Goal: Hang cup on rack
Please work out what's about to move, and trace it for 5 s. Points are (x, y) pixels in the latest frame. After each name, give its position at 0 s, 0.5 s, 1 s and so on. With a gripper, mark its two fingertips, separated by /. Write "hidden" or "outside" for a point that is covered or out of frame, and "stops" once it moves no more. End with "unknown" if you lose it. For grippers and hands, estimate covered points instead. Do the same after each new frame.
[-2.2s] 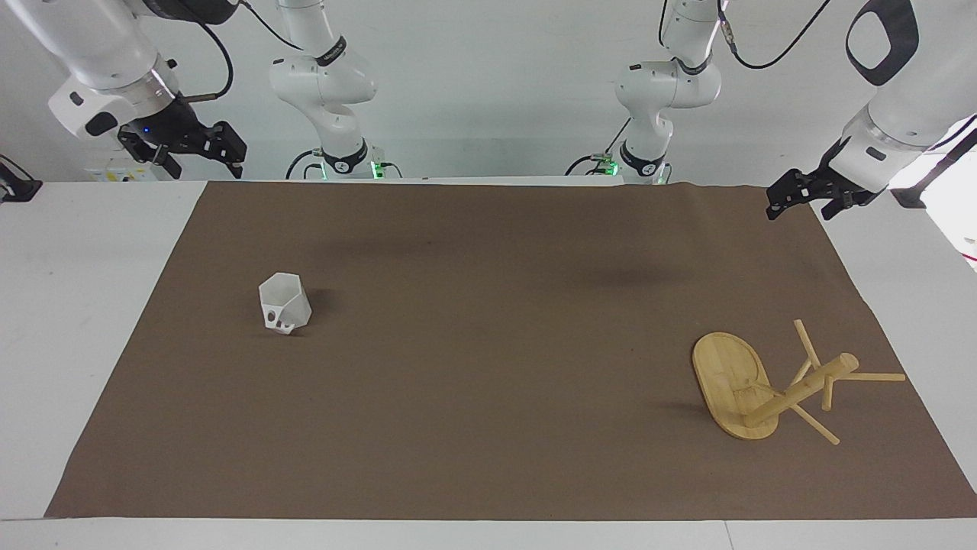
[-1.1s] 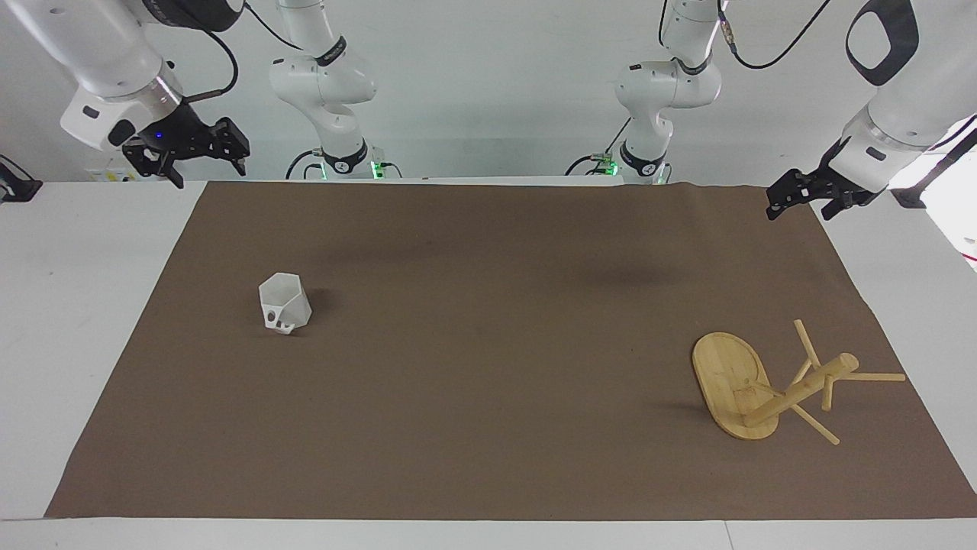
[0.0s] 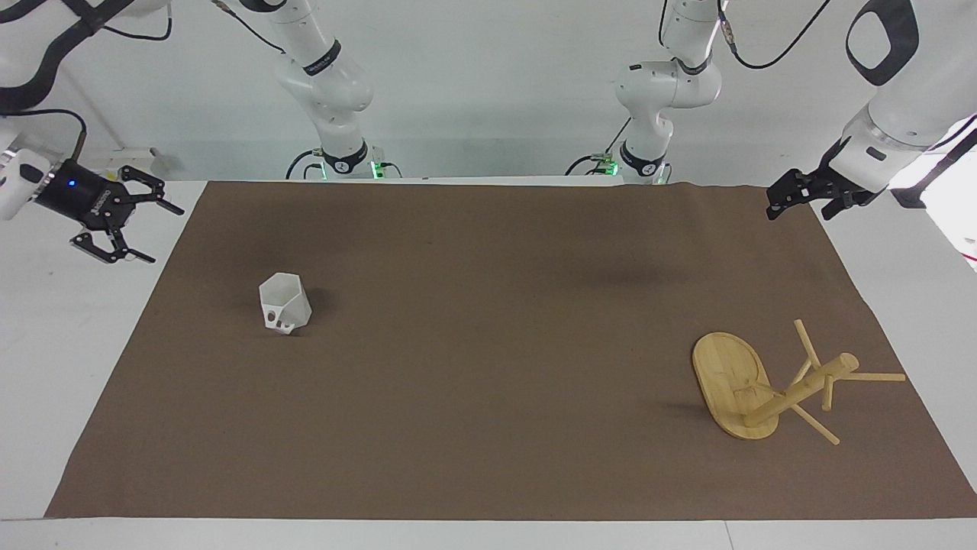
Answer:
white faceted cup: (284, 302) (284, 302) (284, 302) (284, 302) (284, 302) (284, 302) (284, 302) (285, 302) (301, 302) (399, 303) (504, 297)
robot's left gripper: (773, 215)/(825, 215) (773, 215)/(825, 215) (773, 215)/(825, 215) (773, 215)/(825, 215) (773, 215)/(825, 215) (773, 215)/(825, 215) (773, 215)/(825, 215) (773, 215)/(825, 215) (768, 212)/(819, 212) (766, 213)/(817, 212) (707, 238)/(754, 228)
robot's right gripper: (156, 263)/(181, 219) (193, 301)/(208, 260) (238, 310)/(251, 274) (268, 316)/(277, 281) (274, 321)/(284, 285) (278, 324)/(288, 288) (286, 325)/(296, 289) (295, 323)/(304, 288) (310, 319)/(316, 291) (413, 325)/(416, 293) (523, 319)/(524, 284)

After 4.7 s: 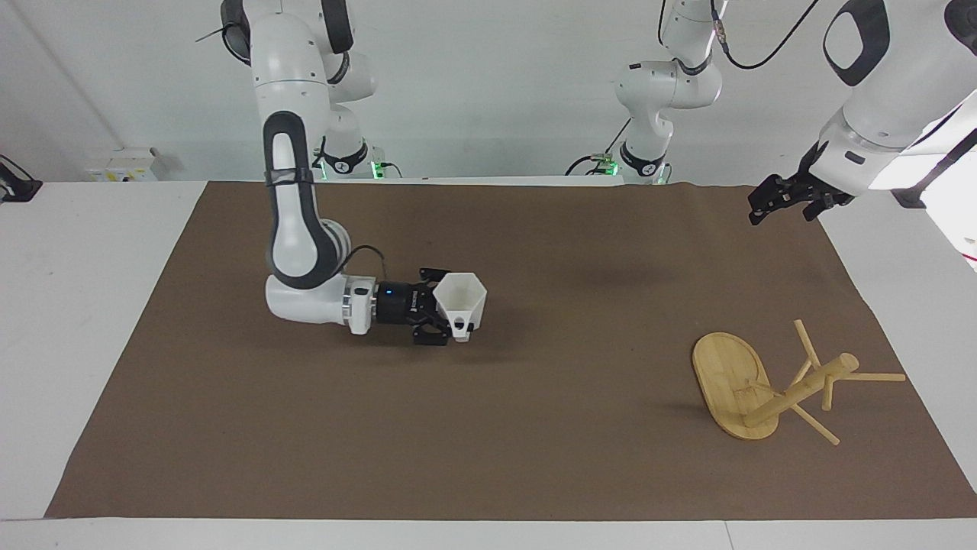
white faceted cup: (459, 304) (526, 293) (560, 280) (575, 273) (574, 274) (572, 276) (575, 280) (588, 301) (630, 320) (667, 328) (693, 346)
robot's left gripper: (756, 220)/(806, 216) (666, 242)/(713, 231) (590, 245)/(636, 233) (580, 262)/(617, 250) (592, 263)/(600, 260) (591, 264)/(593, 263) (592, 266)/(593, 266) (602, 286)/(604, 285) (648, 302)/(649, 302) (672, 306)/(672, 306) (714, 324)/(715, 324)
robot's right gripper: (473, 326)/(474, 292) (538, 318)/(541, 283) (578, 302)/(582, 270) (582, 295)/(587, 263) (582, 296)/(586, 264) (580, 297)/(585, 265) (575, 301)/(581, 262) (533, 316)/(540, 276) (406, 320)/(408, 280) (321, 295)/(325, 250) (282, 280)/(298, 234)

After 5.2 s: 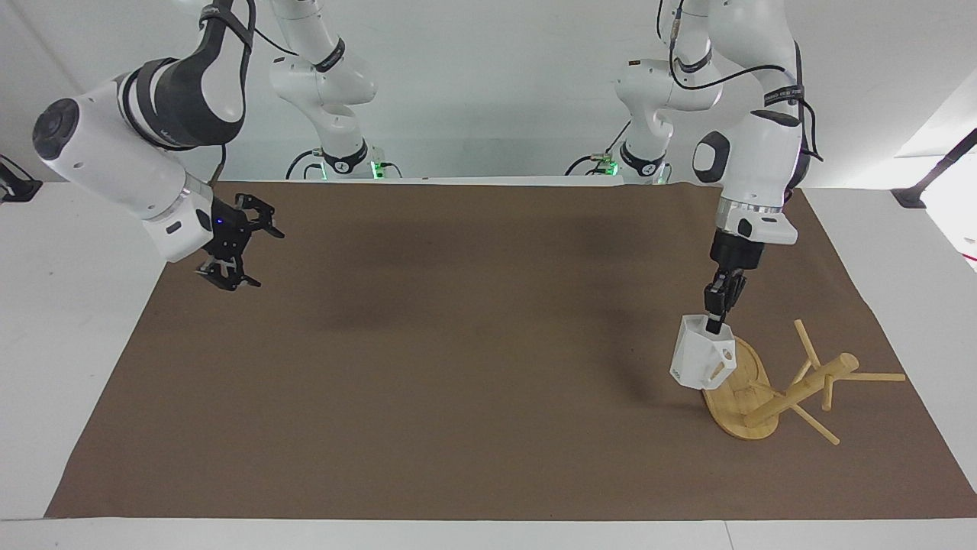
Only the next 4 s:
white faceted cup: (702, 353) (707, 358) (716, 359) (721, 363) (736, 367) (738, 378) (752, 409) (751, 399) (751, 399)
robot's left gripper: (713, 332)/(713, 331) (721, 338)/(721, 338) (731, 340)/(732, 340) (732, 343)/(733, 342) (746, 346)/(746, 346) (744, 350)/(746, 348) (735, 346)/(746, 331) (757, 284)/(786, 269) (779, 228)/(827, 221)
robot's right gripper: (260, 282)/(282, 238) (224, 295)/(261, 256) (208, 221)/(260, 199) (189, 184)/(244, 180) (198, 180)/(251, 183) stops

